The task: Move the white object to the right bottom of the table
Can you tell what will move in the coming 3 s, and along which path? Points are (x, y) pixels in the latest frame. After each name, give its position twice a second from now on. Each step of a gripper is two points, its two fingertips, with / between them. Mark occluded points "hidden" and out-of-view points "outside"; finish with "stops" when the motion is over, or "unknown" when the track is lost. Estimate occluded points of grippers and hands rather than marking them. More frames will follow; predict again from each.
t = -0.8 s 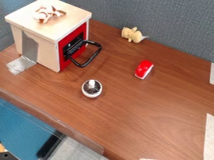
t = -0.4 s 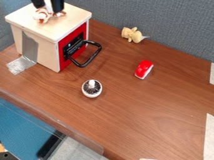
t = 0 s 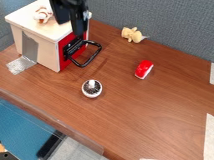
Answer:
white and black toy mushroom: (92, 89) (92, 89) (92, 89) (93, 90) (99, 97) (113, 115) (127, 132)
black robot gripper: (63, 23)/(79, 35) (82, 63)/(96, 79) (85, 81)/(99, 97) (89, 86)/(96, 96) (97, 96)/(100, 102) (111, 114)/(114, 119) (124, 131)/(128, 137)

